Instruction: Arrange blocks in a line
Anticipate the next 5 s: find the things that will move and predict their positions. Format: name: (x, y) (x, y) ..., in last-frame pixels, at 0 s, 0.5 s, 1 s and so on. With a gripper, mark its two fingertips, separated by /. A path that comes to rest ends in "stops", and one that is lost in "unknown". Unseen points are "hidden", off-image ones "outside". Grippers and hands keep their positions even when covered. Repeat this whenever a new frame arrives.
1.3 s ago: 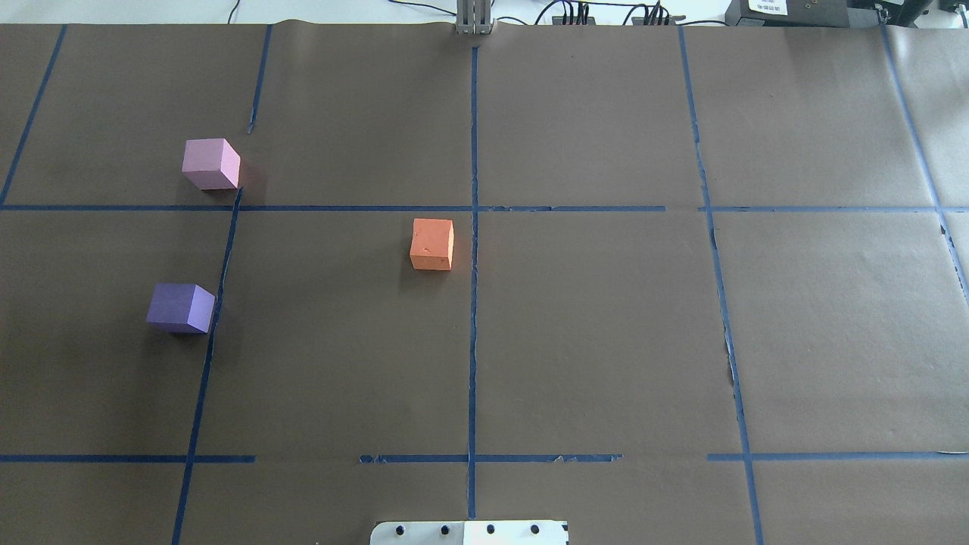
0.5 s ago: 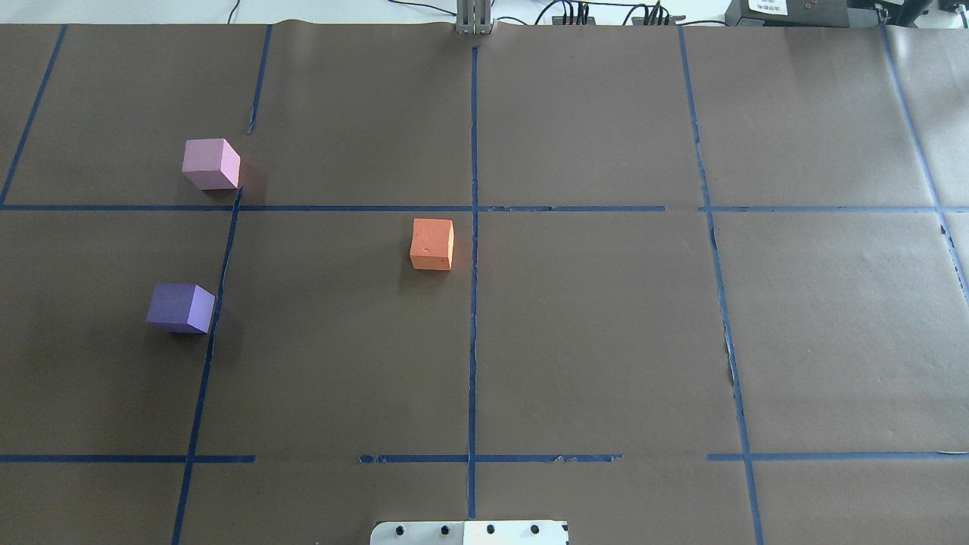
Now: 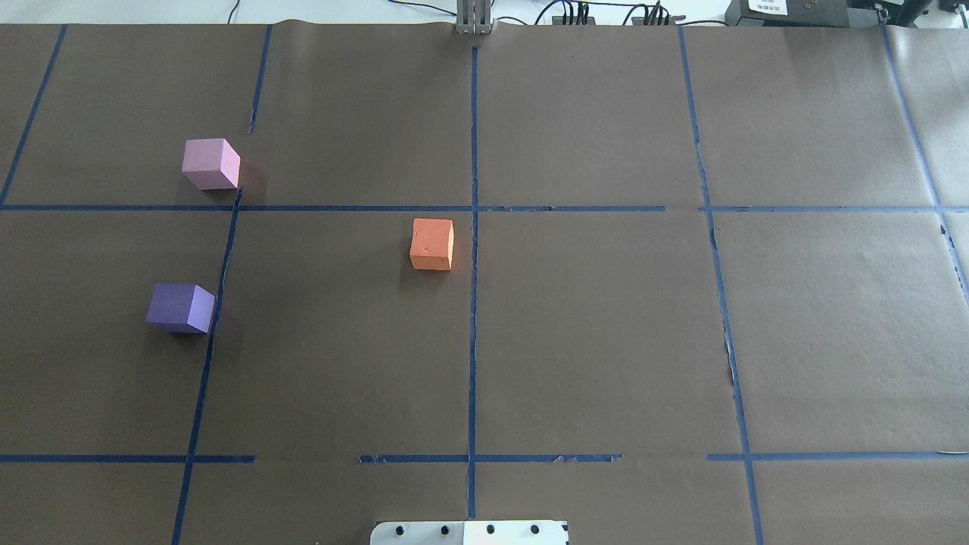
robot's left gripper: outside (1, 97)/(61, 108) (196, 154)/(258, 158) (265, 192)/(327, 197) (333, 210)/(395, 214) (381, 218)/(442, 217) (398, 248)/(456, 248) (403, 252)/(460, 252) (404, 247)/(460, 247) stops

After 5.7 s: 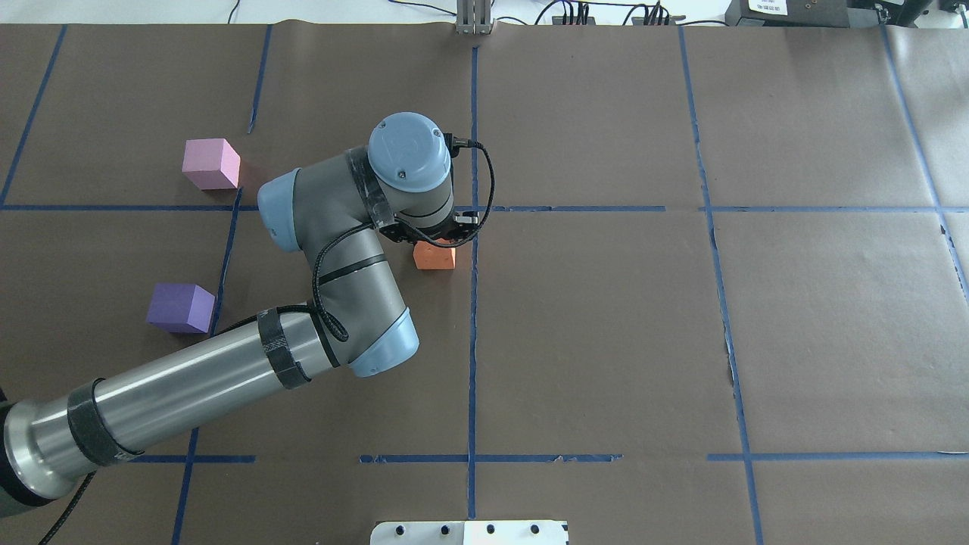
orange block: (434, 242) (411, 221) (333, 217) (270, 211) (232, 218) (206, 220) (192, 228) (197, 234) stops
robot's left gripper: (419, 244)/(451, 244) (399, 221)/(431, 221) (314, 215)/(346, 216) (254, 209)/(286, 209) (214, 217)/(245, 217) (189, 218)/(220, 218) (177, 228)/(206, 229) (175, 233)/(212, 234) (164, 230)/(220, 231) (106, 171)/(166, 169) outside/(47, 131)

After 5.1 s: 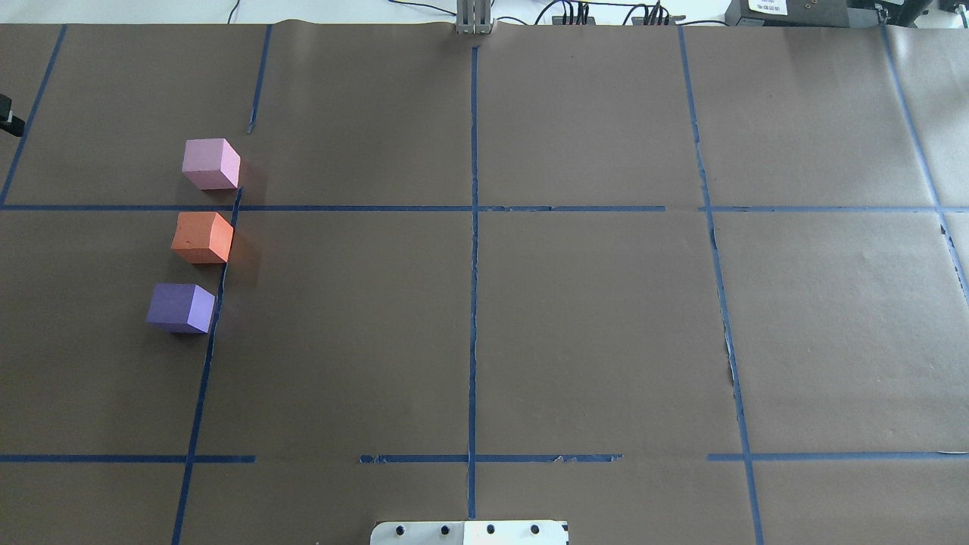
robot's left gripper: outside/(18, 133) outside outside outside stops

